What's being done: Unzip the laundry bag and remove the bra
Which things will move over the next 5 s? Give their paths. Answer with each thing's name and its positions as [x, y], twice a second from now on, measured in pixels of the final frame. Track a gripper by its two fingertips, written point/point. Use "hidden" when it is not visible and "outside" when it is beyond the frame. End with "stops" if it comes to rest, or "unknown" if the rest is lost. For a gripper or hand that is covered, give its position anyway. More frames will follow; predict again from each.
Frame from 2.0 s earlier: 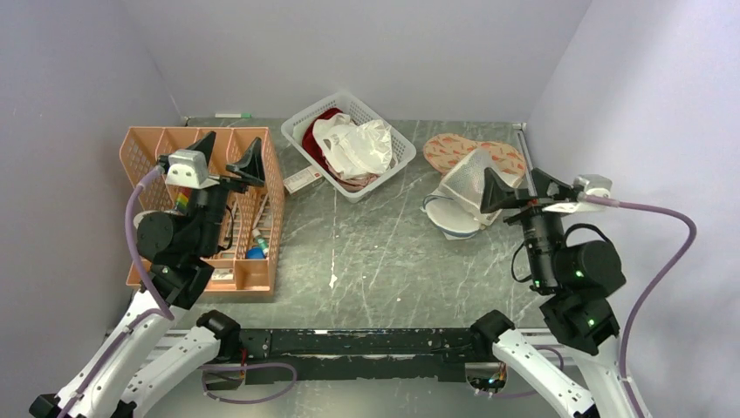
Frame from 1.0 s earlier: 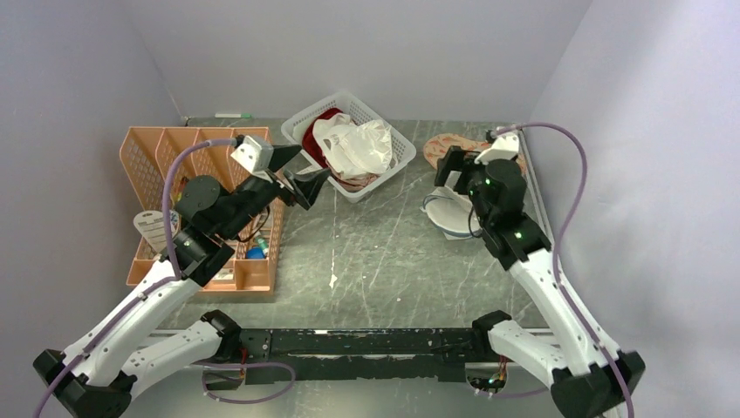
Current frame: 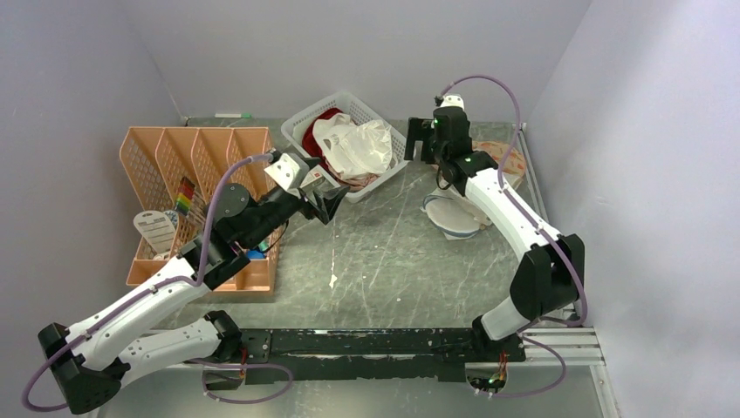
peach floral laundry bag: [474, 157] [474, 157] [474, 157] [476, 156] [477, 155] [477, 155] [476, 157] [477, 157] [480, 157] [483, 152] [490, 128]
white cylindrical mesh bag: [478, 187] [478, 187] [478, 187] [478, 187] [478, 187] [478, 187] [478, 187] [478, 187] [478, 187] [476, 189] [467, 202]
robot's right gripper: [409, 146]/[444, 148] [420, 140]/[449, 139] [432, 169]/[451, 161] [435, 161]/[450, 154] [435, 164]/[444, 161] [444, 148]/[445, 148] [440, 142]/[453, 141] [433, 130]/[450, 133] [424, 151]/[446, 154] [440, 143]/[442, 144] [487, 109]/[490, 110]

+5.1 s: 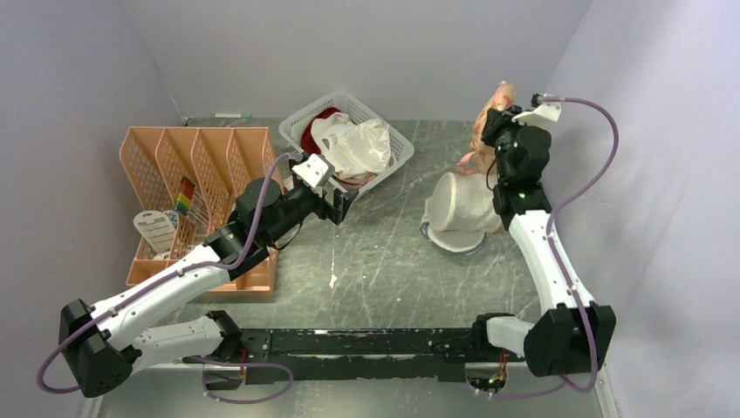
peach floral laundry bag: [491, 125] [458, 126] [419, 138] [411, 206] [448, 217] [414, 244] [402, 249] stops
white cylindrical mesh bag: [466, 203] [466, 197] [465, 173] [465, 161] stops
round white mesh bag with blue trim: [453, 229] [453, 227] [452, 224] [459, 225] [521, 231] [535, 233] stops
robot's left gripper: [331, 167]/[358, 191] [332, 168]/[359, 191] [329, 167]/[357, 189] [315, 159]/[346, 179] [317, 160]/[347, 180] [312, 158]/[343, 177] [315, 162]/[346, 180] [317, 163]/[348, 181] [318, 164]/[349, 182] stops
robot's right gripper: [491, 110]/[493, 111] [464, 110]/[466, 110] [436, 115]/[438, 114] [419, 177]/[421, 177] [450, 184]/[453, 184] [360, 243]/[382, 238] [415, 195]/[447, 200] [409, 222]/[437, 228] [364, 258]/[386, 254] [385, 266]/[409, 262] [364, 269]/[385, 264]

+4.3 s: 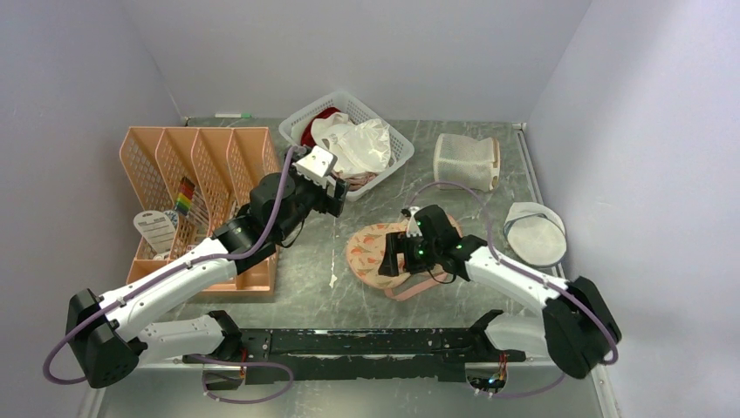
peach floral laundry bag: [402, 249] [402, 249] [402, 249] [401, 249] [401, 249] [405, 253] [409, 257] [407, 260] [388, 257] [380, 255] [381, 255]
robot's right gripper: [380, 271]/[402, 267] [374, 263]/[397, 257] [361, 275]/[382, 270] [391, 266]/[417, 265] [383, 243]/[409, 243] [361, 268]/[376, 264] [394, 259]/[412, 259] [411, 222]/[425, 231] [352, 238]/[367, 235] [368, 233]/[384, 228] [390, 244]/[410, 243]

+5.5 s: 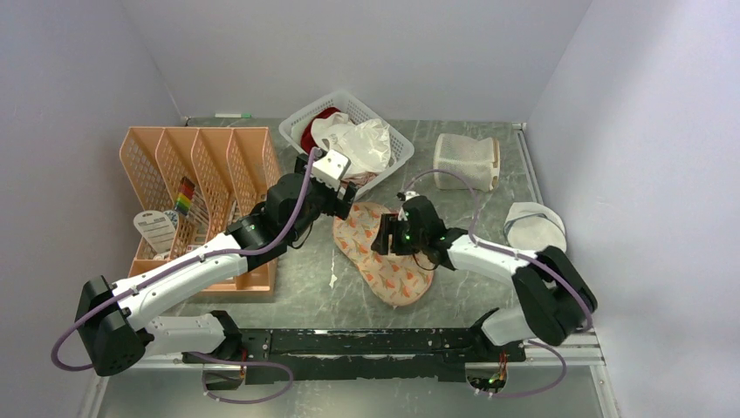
peach floral laundry bag: [383, 254] [369, 254] [356, 253] [345, 252] [339, 237] stops
robot's left gripper: [325, 170]/[355, 188] [321, 166]/[352, 184] [350, 185]/[371, 213] [373, 257]/[372, 289] [374, 232]/[381, 260] [377, 253]/[378, 284] [370, 260]/[370, 270] [371, 253]/[371, 253] stops
robot's right gripper: [372, 245]/[390, 245] [334, 253]/[348, 245] [412, 197]/[437, 198] [436, 200]/[464, 202] [434, 210]/[462, 211] [435, 213]/[462, 214] [426, 224]/[452, 226] [404, 253]/[418, 251] [381, 269]/[388, 263] [379, 258]/[386, 254] [381, 255]/[383, 254]

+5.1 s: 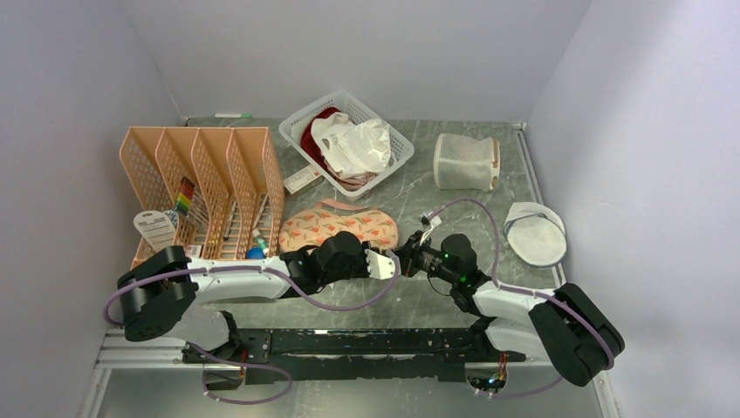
peach floral laundry bag: [338, 234] [339, 236] [337, 237] [333, 239] [339, 240] [361, 242] [366, 245] [365, 250] [365, 249] [365, 249] [377, 254]
robot's left gripper: [372, 253]/[372, 253] [373, 252]/[373, 252] [375, 234]/[382, 267] [382, 250]/[384, 258] [382, 252]/[382, 252] [383, 254]/[383, 254] [385, 246]/[389, 274] [375, 233]/[380, 262] [379, 250]/[379, 273] [382, 262]/[382, 262] [378, 256]/[378, 256]
robot's right gripper: [381, 255]/[383, 254] [397, 248]/[398, 248] [392, 252]/[393, 252] [384, 257]/[385, 256] [387, 252]/[388, 252] [411, 239]/[412, 239] [405, 254]/[406, 253] [392, 268]/[392, 268] [390, 267]/[391, 267] [390, 266]/[391, 265] [404, 250]/[405, 250]

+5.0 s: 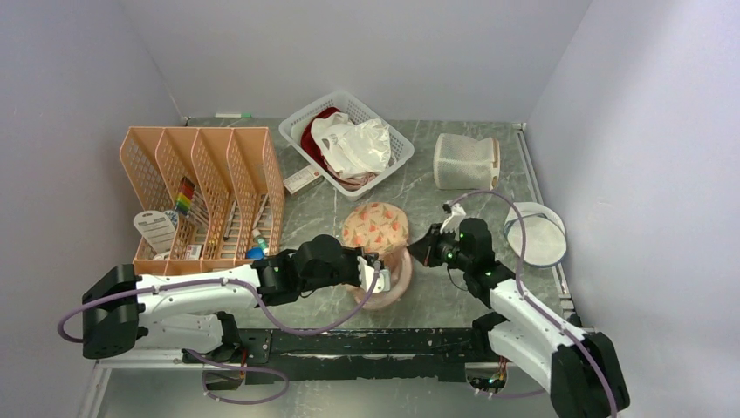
peach floral laundry bag: [377, 254] [383, 257] [370, 262] [372, 256] [372, 251] [370, 255] [361, 264] [349, 264] [344, 260] [347, 261] [333, 269]
robot's left gripper: [378, 256]/[378, 256] [382, 247]/[382, 279] [389, 247]/[392, 281] [382, 253]/[384, 261] [379, 252]/[379, 252] [375, 250]/[375, 252] [386, 239]/[389, 276] [386, 257]/[387, 266] [379, 257]/[379, 257] [381, 248]/[382, 275] [391, 245]/[397, 278]
robot's right gripper: [406, 248]/[407, 248] [401, 253]/[401, 253] [389, 260]/[390, 260] [391, 256]/[392, 256] [418, 237]/[418, 238] [414, 240]/[415, 240] [401, 260]/[401, 260] [392, 263]/[393, 262] [401, 251]/[402, 251] [410, 245]/[411, 245] [395, 257]/[396, 257]

